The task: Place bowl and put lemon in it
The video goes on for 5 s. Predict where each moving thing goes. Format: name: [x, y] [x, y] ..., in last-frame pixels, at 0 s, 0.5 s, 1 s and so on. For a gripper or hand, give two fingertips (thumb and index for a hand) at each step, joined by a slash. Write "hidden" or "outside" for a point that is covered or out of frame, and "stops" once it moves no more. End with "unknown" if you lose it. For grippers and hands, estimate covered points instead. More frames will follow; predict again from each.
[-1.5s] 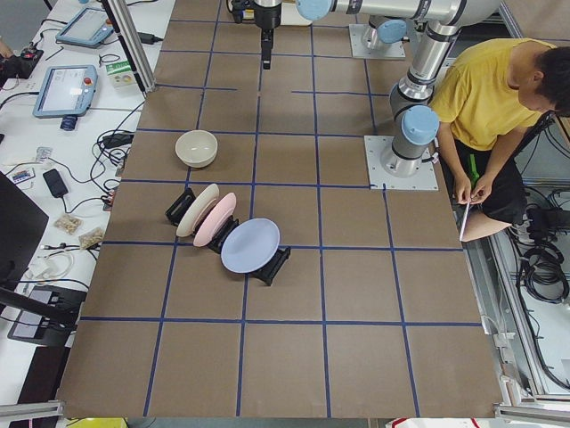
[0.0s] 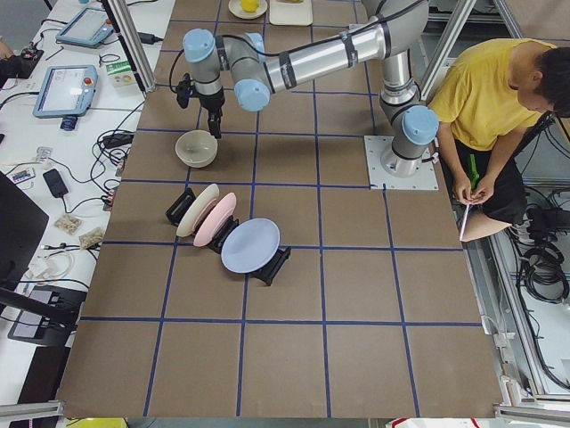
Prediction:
cream bowl: [196, 148] [196, 148] [196, 148] hidden hidden hidden hidden [254, 80] stops
yellow lemon: [249, 4] [249, 4] [249, 4] [249, 4] [249, 3] [249, 3] hidden hidden hidden hidden [256, 31]
right gripper (near arm): [217, 138]/[216, 133] [208, 154]/[207, 149] [198, 170]/[198, 166] [202, 160]/[202, 156] [207, 145]/[207, 141] [215, 129]/[215, 125] [234, 112]/[234, 108] [253, 95]/[253, 91] [253, 95]/[253, 90] [250, 91]/[249, 85] [247, 86]/[245, 80]
left gripper (far arm): outside outside outside outside outside [250, 5]/[250, 0] outside outside outside outside [254, 36]/[256, 29]
hand on the left: [470, 198]/[468, 202] [471, 197]/[470, 202] [472, 196]/[472, 202] [473, 196]/[472, 202] [474, 196]/[473, 202] [475, 195]/[473, 202] [480, 190]/[477, 196] [484, 185]/[481, 190] [481, 189]/[478, 196] [477, 192]/[474, 198] [474, 195]/[471, 201]
hand on the right: [472, 194]/[471, 202] [475, 195]/[476, 202] [479, 196]/[480, 202] [480, 196]/[481, 203] stops

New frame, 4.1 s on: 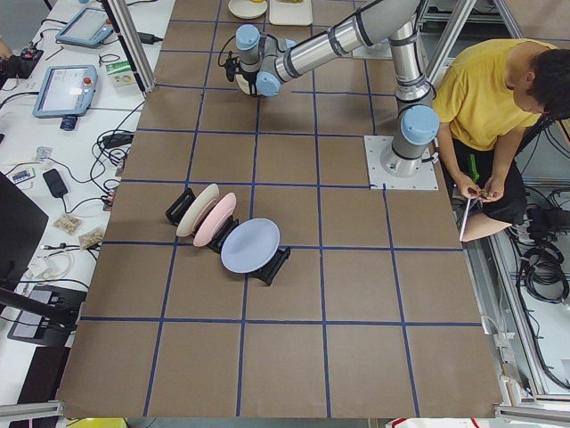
yellow lemon: hidden hidden [256, 34] [255, 61] [255, 76] stops
right gripper (near arm): [253, 95]/[253, 90] [250, 90]/[249, 85] [248, 85]/[246, 80] [259, 79]/[258, 74] [265, 75]/[265, 70] stops
left gripper (far arm): outside outside [254, 39]/[256, 31] [252, 65]/[255, 58] [252, 79]/[256, 72] [254, 82]/[256, 73] [256, 82]/[257, 72] [258, 73]/[259, 64] [260, 64]/[261, 57] [262, 59]/[263, 52] [262, 59]/[263, 52]

